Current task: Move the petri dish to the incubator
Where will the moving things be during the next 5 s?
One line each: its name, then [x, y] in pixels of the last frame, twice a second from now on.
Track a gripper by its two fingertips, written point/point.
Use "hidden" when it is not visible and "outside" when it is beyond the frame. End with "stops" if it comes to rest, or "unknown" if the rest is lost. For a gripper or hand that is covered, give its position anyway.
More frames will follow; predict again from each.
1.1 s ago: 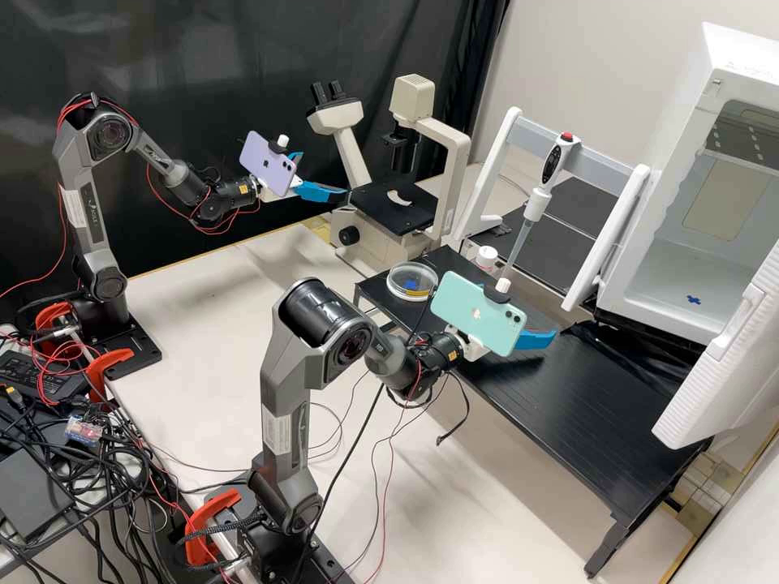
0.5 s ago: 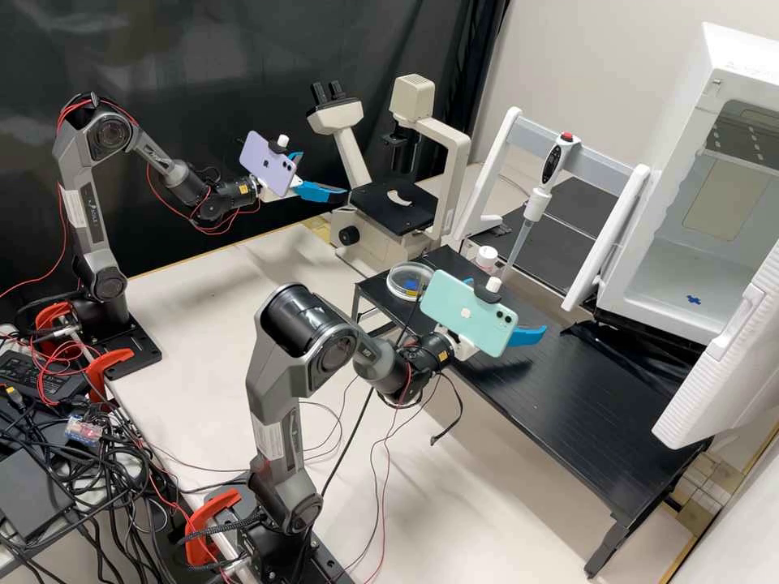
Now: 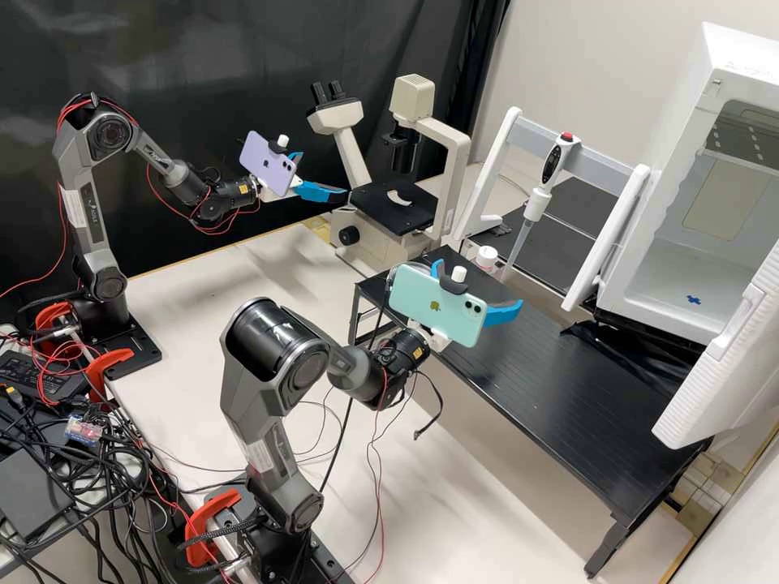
clear petri dish: [411, 281] hidden hidden hidden hidden hidden hidden hidden [517, 309] [586, 300] [640, 301]
robot's right gripper: [520, 305]/[451, 266] [483, 277]/[410, 251] [460, 279]/[389, 260] [454, 288]/[384, 269] [442, 284]/[402, 271] [443, 283]/[402, 270] [443, 283]/[403, 270] [468, 294]/[429, 278] [549, 327]/[511, 298] [619, 311]/[578, 278] [675, 319]/[635, 283]

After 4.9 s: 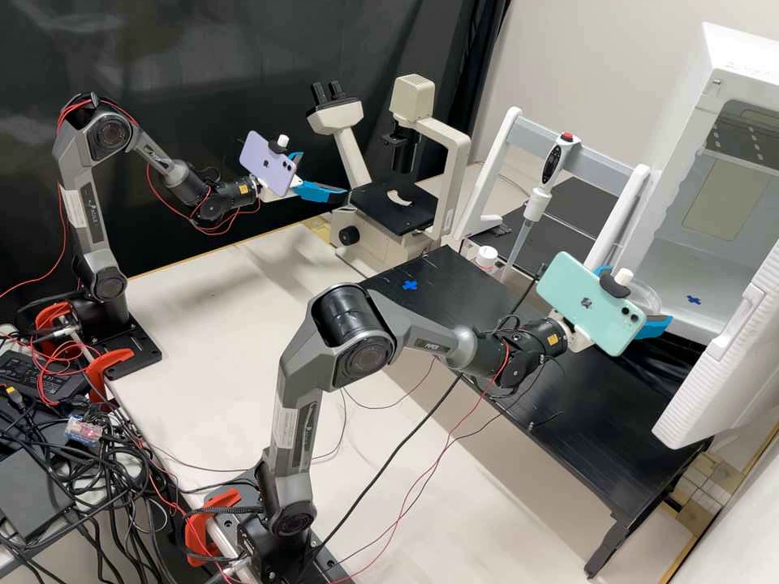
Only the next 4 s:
clear petri dish: [633, 301] [667, 303] hidden hidden hidden hidden [683, 299] stops
robot's right gripper: [665, 317]/[625, 281] [701, 323]/[662, 286] [720, 329]/[682, 293] [720, 316]/[682, 284] [728, 327]/[663, 274] [718, 335]/[653, 284] [729, 357]/[666, 296] [714, 378]/[651, 308] [624, 326]/[553, 264]

